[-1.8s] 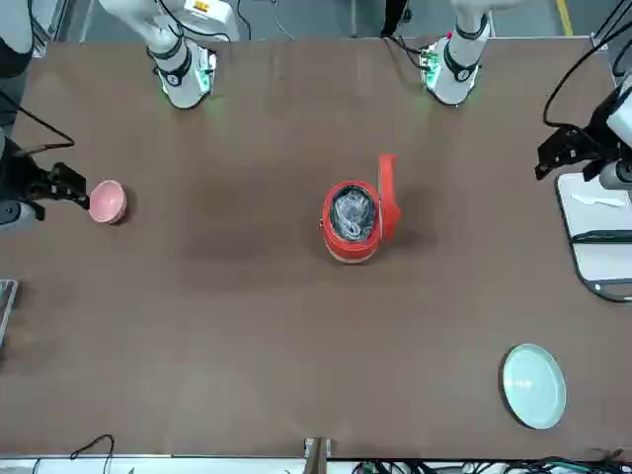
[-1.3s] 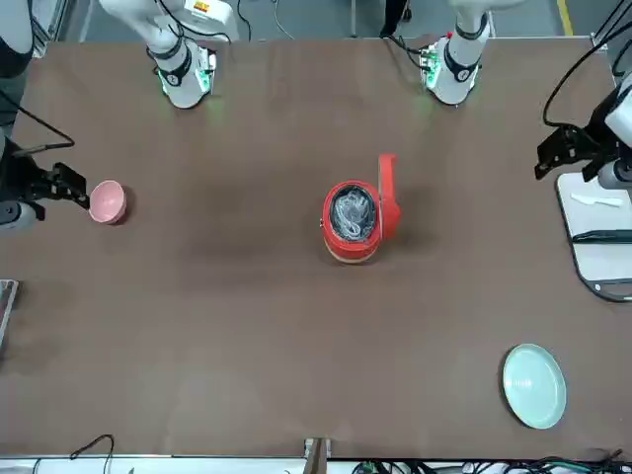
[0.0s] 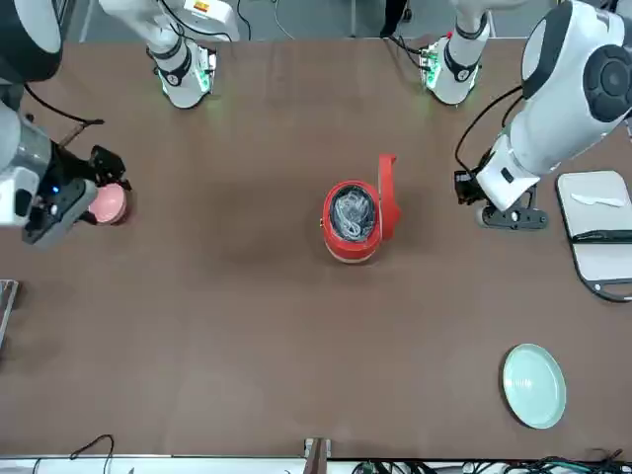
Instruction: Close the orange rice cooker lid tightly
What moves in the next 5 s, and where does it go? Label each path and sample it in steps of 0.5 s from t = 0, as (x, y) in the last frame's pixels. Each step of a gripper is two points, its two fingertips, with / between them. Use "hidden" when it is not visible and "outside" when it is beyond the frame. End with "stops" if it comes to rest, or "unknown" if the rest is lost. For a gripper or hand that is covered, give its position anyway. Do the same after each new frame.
orange rice cooker lid: (388, 197) (388, 197) (388, 197) (371, 200) (354, 203) (354, 208) stops
left gripper: (129, 188)/(96, 221) (178, 220)/(165, 269) (203, 236)/(199, 281) (243, 227)/(240, 269) (282, 218)/(280, 257) (297, 212)/(298, 244) (306, 211)/(306, 240) (314, 211)/(312, 238) (316, 213)/(314, 240) (318, 215)/(315, 241) (320, 218)/(317, 242)
right gripper: (459, 203)/(464, 200) (423, 193)/(428, 191) (395, 193)/(400, 191) (370, 201)/(375, 200) (345, 210)/(350, 209) (341, 214)/(345, 214) (339, 215)/(344, 215) (338, 215)/(343, 215) (360, 227)/(364, 228) (389, 237)/(393, 240) (444, 242)/(448, 246)

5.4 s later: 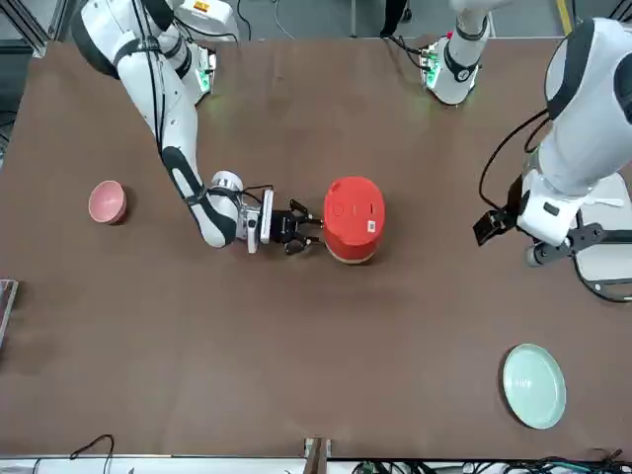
left gripper: (323, 222)/(320, 240) (324, 224)/(320, 238) (324, 224)/(320, 238) (315, 219)/(309, 257) (295, 237)/(290, 276) (261, 252)/(255, 293) (233, 273)/(224, 315) (216, 291)/(196, 326) (207, 290)/(181, 315) (189, 278)/(157, 297) (162, 259)/(126, 277)
right gripper: (477, 242)/(481, 245) (480, 232)/(484, 235) (489, 227)/(493, 230) (493, 220)/(496, 223) (500, 204)/(503, 207) (500, 204)/(503, 207) (505, 211)/(508, 213) (512, 215)/(515, 218) (517, 219)/(520, 222) (514, 218)/(517, 221) (512, 216)/(515, 219)

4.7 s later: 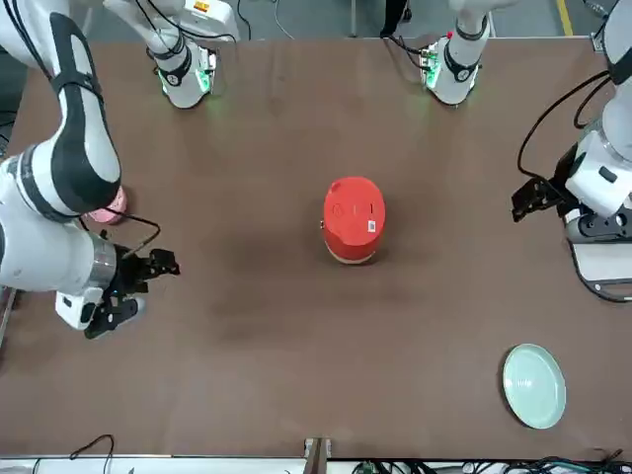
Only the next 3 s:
left gripper: (179, 273)/(145, 290) (150, 250)/(114, 268) (135, 237)/(97, 252) (119, 224)/(80, 236) (106, 211)/(66, 221) (102, 201)/(61, 209) (99, 191)/(55, 197)

